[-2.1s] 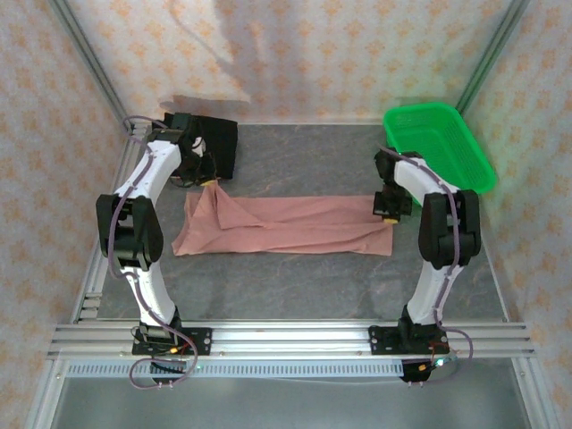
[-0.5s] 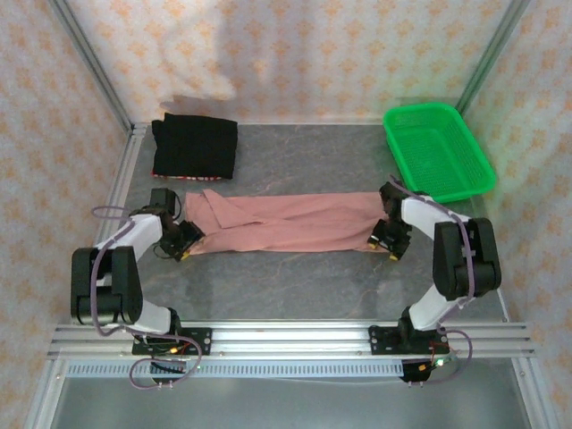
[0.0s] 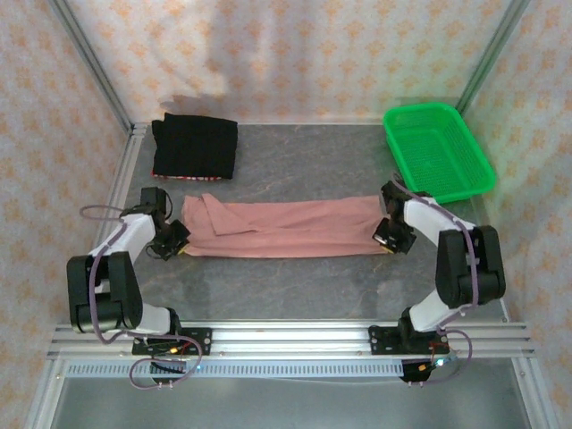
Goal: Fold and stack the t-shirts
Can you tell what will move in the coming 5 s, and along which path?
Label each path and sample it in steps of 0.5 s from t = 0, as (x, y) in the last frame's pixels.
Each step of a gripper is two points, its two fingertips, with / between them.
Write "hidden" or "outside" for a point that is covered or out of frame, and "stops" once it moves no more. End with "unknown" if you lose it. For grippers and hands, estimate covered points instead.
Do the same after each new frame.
pink t-shirt: (284, 229) (285, 242) (285, 242) (285, 242) (285, 242) (285, 242) (285, 242) (285, 242) (284, 242) (284, 236) (304, 221)
robot's left gripper: (182, 247)/(183, 246) (169, 266)/(183, 253) (201, 247)/(215, 234) (217, 253)/(224, 246) (222, 245)/(223, 244) (227, 230)/(227, 230) (235, 214)/(235, 214) (248, 209)/(252, 206) (227, 201)/(247, 188) (210, 251)/(220, 246) (244, 192)/(253, 189)
robot's right gripper: (390, 249)/(390, 249) (387, 260)/(403, 272) (370, 231)/(394, 248) (363, 230)/(388, 245) (362, 229)/(387, 244) (361, 226)/(386, 241) (360, 231)/(385, 245) (358, 235)/(384, 250) (351, 239)/(378, 254) (369, 247)/(382, 254) (367, 271)/(378, 279)

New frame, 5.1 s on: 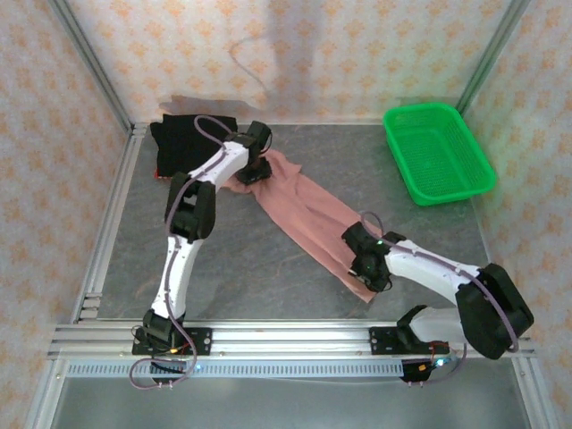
pink t-shirt: (308, 217) (309, 217) (310, 217) (310, 217) (310, 217) (310, 217) (310, 217) (310, 217) (310, 217) (306, 218) (300, 227)
robot's left gripper: (253, 181)/(261, 179) (276, 159)/(286, 155) (278, 157)/(299, 148) (249, 235)/(269, 225) (251, 283)/(268, 274) (273, 297)/(290, 290) (303, 300)/(317, 294) (300, 294)/(303, 292) (301, 291)/(301, 291) (290, 292)/(290, 292) (279, 305)/(279, 305)
robot's right gripper: (360, 275)/(372, 283) (298, 280)/(309, 293) (312, 252)/(329, 270) (317, 271)/(333, 276) (310, 290)/(318, 290) (336, 283)/(336, 283) (350, 277)/(368, 281) (361, 285)/(378, 292) (363, 286)/(368, 288) (353, 284)/(353, 284) (344, 294)/(344, 294)

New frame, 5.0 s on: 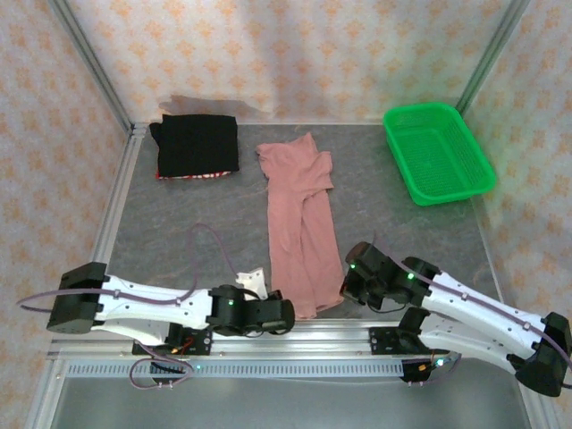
pink t-shirt: (300, 227) (296, 199) (294, 196) (295, 193) (295, 193) (295, 193) (295, 193) (296, 194) (296, 216) (296, 228) (298, 224)
robot's left gripper: (279, 305)/(279, 304) (267, 234)/(267, 234) (261, 202)/(261, 202) (266, 192)/(271, 190) (240, 159)/(259, 145) (243, 260)/(259, 248) (257, 246)/(270, 235) (263, 243)/(267, 240) (263, 258)/(263, 258) (252, 271)/(252, 270) (258, 228)/(258, 228)
robot's right gripper: (344, 293)/(344, 293) (335, 242)/(335, 242) (324, 208)/(324, 208) (322, 197)/(329, 199) (330, 157)/(345, 165) (325, 237)/(339, 248) (318, 233)/(328, 244) (319, 236)/(321, 238) (321, 261)/(321, 261) (323, 273)/(323, 273) (333, 232)/(333, 232)

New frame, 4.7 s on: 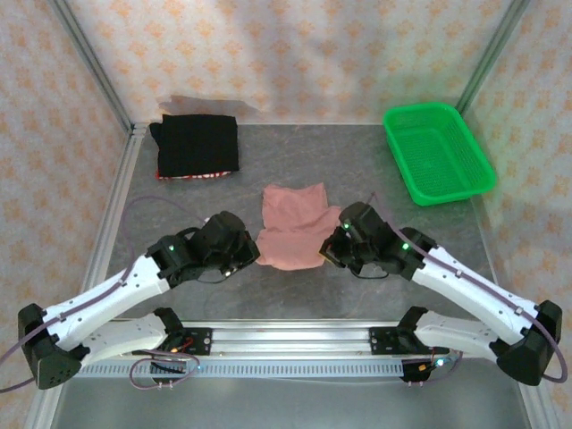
pink t-shirt: (297, 227) (299, 222) (301, 216) (300, 212) (300, 210) (300, 207) (300, 206) (300, 206) (305, 205) (296, 187) (263, 140)
robot's left gripper: (257, 252)/(257, 252) (264, 215)/(264, 215) (270, 193)/(271, 193) (261, 183)/(275, 172) (270, 171)/(280, 163) (281, 194)/(293, 186) (245, 168)/(271, 158) (247, 212)/(272, 206) (262, 212)/(277, 210) (281, 186)/(282, 186) (265, 120)/(266, 121)
robot's right gripper: (323, 252)/(323, 252) (335, 221)/(335, 221) (338, 203)/(338, 203) (335, 188)/(346, 198) (327, 184)/(335, 192) (321, 185)/(328, 194) (333, 163)/(352, 181) (349, 199)/(367, 216) (351, 208)/(370, 225) (347, 205)/(366, 223) (343, 200)/(362, 218)

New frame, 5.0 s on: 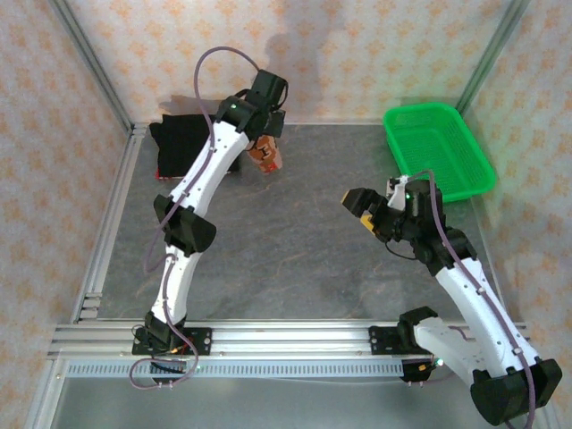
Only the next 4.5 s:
pink t-shirt: (263, 139) (253, 147) (239, 139) (221, 136) (207, 135) (204, 139) (202, 144) stops
robot's left gripper: (265, 121)/(266, 121) (249, 122)/(250, 122) (233, 115)/(234, 115) (214, 108)/(215, 108) (187, 119)/(188, 119) (147, 144)/(166, 133) (123, 132)/(147, 112) (141, 219)/(168, 200) (157, 217)/(186, 206) (172, 202)/(203, 199)
robot's right gripper: (343, 200)/(362, 218) (344, 199)/(361, 217) (345, 196)/(361, 216) (343, 194)/(360, 214) (339, 193)/(356, 215) (332, 188)/(349, 210) (348, 195)/(372, 213) (392, 218)/(425, 231) (399, 211)/(429, 224) (393, 197)/(422, 207)

